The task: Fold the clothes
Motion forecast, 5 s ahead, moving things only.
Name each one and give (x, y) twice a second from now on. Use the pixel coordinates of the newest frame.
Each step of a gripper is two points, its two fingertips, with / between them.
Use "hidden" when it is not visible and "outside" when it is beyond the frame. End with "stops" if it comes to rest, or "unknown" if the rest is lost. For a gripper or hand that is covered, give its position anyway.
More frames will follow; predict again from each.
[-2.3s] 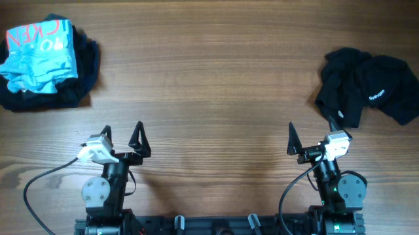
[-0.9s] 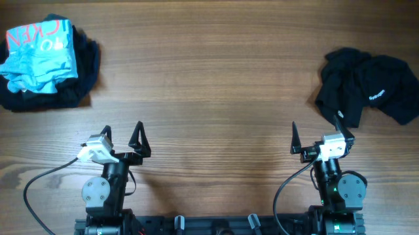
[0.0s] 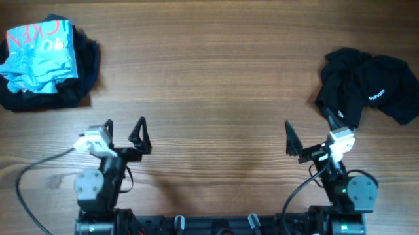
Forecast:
black t-shirt with white logo: (368, 86) (368, 86) (368, 86) (368, 86) (368, 86) (368, 86) (363, 81) (329, 69) (296, 73) (274, 81) (265, 87)
robot's left gripper: (110, 120)/(141, 117) (121, 77)/(154, 72) (155, 73)/(186, 71) (162, 71)/(192, 69) (160, 71)/(190, 69) (158, 71)/(189, 69) (165, 66)/(184, 64) (171, 65)/(179, 64) (176, 60)/(180, 59) (178, 63)/(183, 63) (205, 71)/(211, 71)
robot's right gripper: (289, 120)/(325, 109) (286, 74)/(319, 64) (284, 55)/(315, 50) (350, 64)/(378, 80) (362, 60)/(386, 74) (359, 75)/(369, 81) (364, 76)/(364, 76) (322, 31)/(323, 31) (280, 34)/(281, 34) (250, 47)/(272, 46) (295, 59)/(321, 66)

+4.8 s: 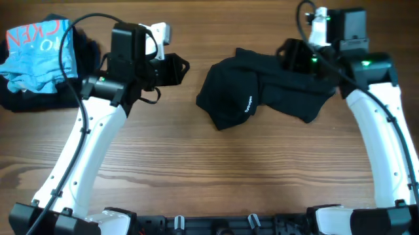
black t-shirt with white logo: (265, 87) (265, 87) (265, 87) (265, 87) (265, 87) (265, 87) (267, 77) (256, 77) (250, 77) (237, 70) (222, 70)
robot's left gripper: (184, 65)/(189, 65) (230, 84)/(236, 85) (231, 81)/(244, 86) (242, 90)/(258, 102) (242, 84)/(255, 93) (245, 90)/(245, 91) (227, 43)/(227, 44) (213, 30)/(213, 30) (210, 27)/(210, 27) outside outside
robot's right gripper: (282, 54)/(306, 58) (304, 60)/(330, 69) (302, 66)/(327, 75) (310, 66)/(335, 75) (314, 66)/(339, 76) (314, 66)/(339, 76) (313, 68)/(338, 78) (287, 78)/(310, 79) (274, 97)/(297, 97) (273, 99)/(293, 101) (244, 102)/(264, 96)

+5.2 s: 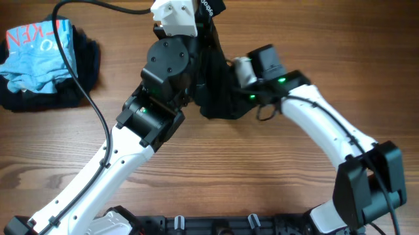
black t-shirt with white logo: (216, 70) (208, 69) (204, 67) (213, 66) (221, 66) (226, 77) (227, 99) (231, 94) stops
robot's left gripper: outside outside outside outside (169, 14)/(169, 14) (157, 40)/(157, 40) (145, 65)/(145, 65) (175, 48)/(175, 48) (181, 40)/(182, 40) (189, 43)/(189, 43) (190, 43)/(190, 43)
robot's right gripper: (223, 101)/(243, 92) (201, 92)/(222, 86) (202, 89)/(207, 88) (229, 75)/(229, 75) (303, 49)/(303, 49) (315, 64)/(316, 64) (311, 88)/(311, 88) (302, 61)/(302, 61) (298, 52)/(298, 52) (292, 47)/(314, 52) (281, 62)/(302, 67)

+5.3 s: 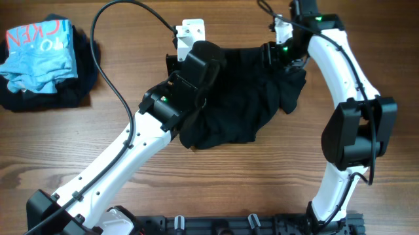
black t-shirt with white logo: (234, 95) (234, 95) (234, 95) (234, 95) (234, 95) (234, 95) (234, 95) (229, 93) (233, 94) (242, 104) (248, 107)
robot's left gripper: (190, 43)/(190, 43) (190, 43)/(190, 43) (190, 43)/(190, 43) (190, 43)/(190, 43) (190, 43)/(190, 43) (190, 43)/(190, 43) (189, 45)/(190, 45) (179, 44)/(179, 44) (144, 48)/(144, 48) (164, 72)/(164, 72) (182, 52)/(182, 52)
robot's right gripper: (257, 65)/(275, 65) (256, 78)/(266, 78) (258, 74)/(261, 74) (258, 75)/(261, 75) (257, 75)/(261, 75) (259, 81)/(259, 81) (262, 77)/(262, 77) (300, 55)/(300, 55) (350, 61)/(350, 61) (376, 91)/(376, 91) (350, 46)/(350, 46)

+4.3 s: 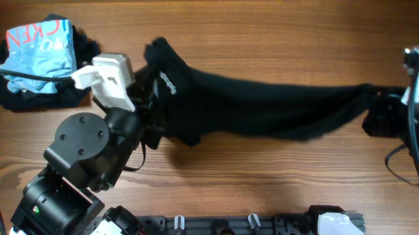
black t-shirt with white logo: (240, 102) (245, 105) (247, 102) (243, 89) (242, 86) (241, 89) stops
robot's left gripper: (155, 64)/(155, 64) (170, 63)/(171, 63) (174, 35)/(174, 35) (184, 10)/(185, 10) (168, 24)/(198, 17) (160, 54)/(188, 51) (154, 88)/(166, 85) (147, 89)/(158, 84) (149, 85)/(158, 80) (149, 87)/(159, 81) (155, 77)/(155, 77)
robot's right gripper: (369, 87)/(369, 87) (367, 70)/(367, 70) (332, 33)/(332, 33) (315, 26)/(315, 26) (296, 24)/(324, 29) (289, 46)/(316, 51) stops

